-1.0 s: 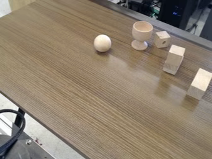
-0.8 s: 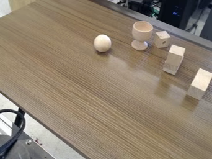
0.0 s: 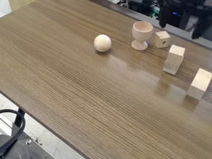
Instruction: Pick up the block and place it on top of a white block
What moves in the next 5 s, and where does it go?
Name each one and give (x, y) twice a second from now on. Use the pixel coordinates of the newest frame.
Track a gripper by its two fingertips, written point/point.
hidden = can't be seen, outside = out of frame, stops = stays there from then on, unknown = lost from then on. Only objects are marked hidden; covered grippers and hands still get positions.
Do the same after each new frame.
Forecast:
plain wooden cube: (176, 55) (176, 55) (176, 55) (176, 55) (175, 55) (175, 55) (175, 55) (181, 51) (197, 60) (202, 62) (203, 67)
black robot gripper: (162, 27)/(194, 38) (163, 42)/(194, 52) (163, 51)/(192, 61) (164, 52)/(192, 61) (164, 53)/(189, 61) (165, 54)/(185, 60) (165, 55)/(183, 60) (171, 51)/(189, 57) (187, 60)/(206, 67) (192, 61)/(211, 68) (193, 65)/(211, 73)

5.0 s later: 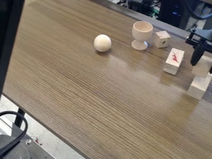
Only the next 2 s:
plain wooden cube: (203, 67) (203, 70) (206, 71) (208, 72) (208, 72)
black robot gripper: (193, 65)/(211, 73) (194, 68)/(211, 76) (196, 69)/(211, 77) (197, 69)/(211, 79) (195, 69)/(211, 80)

